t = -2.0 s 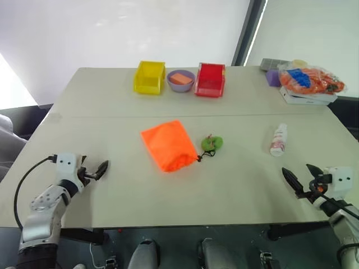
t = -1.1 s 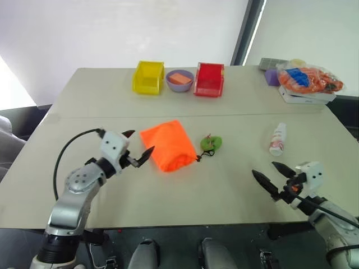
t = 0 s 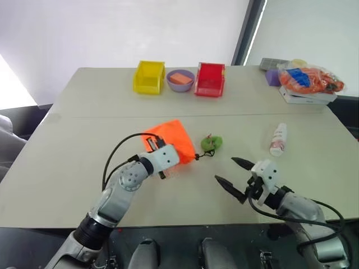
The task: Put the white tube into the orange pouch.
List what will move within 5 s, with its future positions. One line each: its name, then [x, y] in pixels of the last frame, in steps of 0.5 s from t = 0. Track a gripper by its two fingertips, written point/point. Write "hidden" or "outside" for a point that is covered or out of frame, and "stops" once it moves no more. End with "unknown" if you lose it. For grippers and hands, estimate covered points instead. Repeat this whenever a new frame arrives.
white tube: [279, 140] [279, 140] [279, 140] [279, 139] [250, 144] [200, 169] [198, 160] [182, 149] [179, 151] [177, 153] [172, 155]
green fuzzy ring: [211, 143] [211, 143] [211, 143] [211, 143] [211, 143] [211, 143] [211, 143] [211, 143] [211, 144] [204, 150] [204, 150]
left gripper: [173, 151]/[177, 156] [172, 145]/[174, 147] [177, 144]/[178, 145] [175, 143]/[177, 145] [176, 144]/[177, 145] [176, 145]/[177, 146] [179, 144]/[180, 145] [187, 151]/[188, 152] [184, 158]/[185, 159] [177, 156]/[178, 158] [164, 164]/[165, 166]
right gripper: [214, 175]/[231, 158] [255, 142]/[282, 140] [265, 141]/[288, 141] [272, 142]/[285, 142] [245, 147]/[259, 144] [201, 179]/[213, 170] [200, 169]/[212, 163] [187, 159]/[199, 153] [184, 160]/[199, 149] [182, 178]/[198, 157] [203, 155]/[220, 146]

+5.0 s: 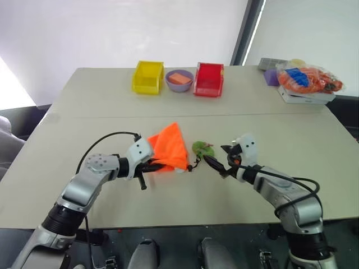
orange drawstring pouch: [167, 149] [168, 149] [171, 150] [172, 151] [172, 151] [176, 153] stops
green fuzzy ring: [204, 150] [204, 150] [218, 140] [223, 117] [205, 115] [228, 122] [237, 125] [234, 125] [232, 125] [231, 126] [234, 124]
left gripper: [164, 164]/[165, 166] [151, 142]/[159, 154] [146, 138]/[155, 148] [158, 135]/[166, 145] [178, 129]/[189, 147] [188, 133]/[196, 152] [198, 138]/[205, 157] [207, 147]/[213, 165] [211, 152]/[217, 167] [211, 157]/[214, 165] [207, 149]/[211, 163]
right gripper: [203, 155]/[220, 146] [204, 152]/[217, 146] [223, 142]/[227, 139] [229, 118]/[232, 117] [213, 117]/[216, 115] [233, 124]/[236, 123] [243, 127]/[246, 126] [241, 127]/[243, 126] [238, 127]/[241, 126] [237, 127]/[240, 126] [240, 125]/[243, 124]

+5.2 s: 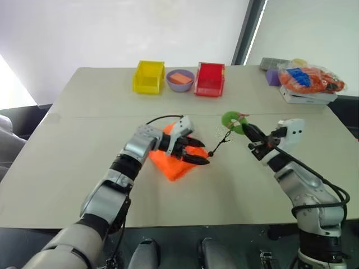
green fuzzy ring: [234, 123] [241, 124] [241, 124] [245, 129] [250, 139] [248, 145] [244, 147] [240, 147] [238, 134] [240, 131] [245, 135]
left gripper: [205, 146]/[210, 163] [207, 146]/[212, 162] [210, 147]/[217, 160] [205, 139]/[213, 150] [204, 139]/[211, 152] [212, 150]/[214, 167] [214, 153]/[213, 173] [214, 161]/[213, 170] [214, 157]/[213, 160] [211, 154]/[209, 157] [204, 156]/[202, 159]
right gripper: [242, 124]/[245, 123] [247, 126]/[250, 124] [247, 126]/[249, 124] [251, 130]/[254, 129] [256, 140]/[260, 139] [255, 146]/[259, 145] [251, 148]/[255, 147] [247, 148]/[251, 147] [246, 134]/[250, 132] [249, 131]/[253, 129] [253, 133]/[257, 131]

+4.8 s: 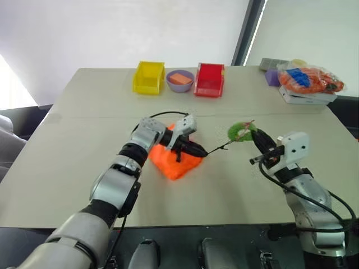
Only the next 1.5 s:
orange drawstring pouch: [175, 152] [173, 151] [169, 151] [168, 150]
green fuzzy ring: [242, 132] [248, 139] [253, 140] [250, 141]
left gripper: [208, 153]/[206, 156] [198, 161]/[196, 164] [194, 165]/[192, 168] [186, 169]/[184, 171]
right gripper: [251, 131]/[255, 129] [255, 136]/[260, 134] [260, 136]/[264, 135] [255, 137]/[259, 136]

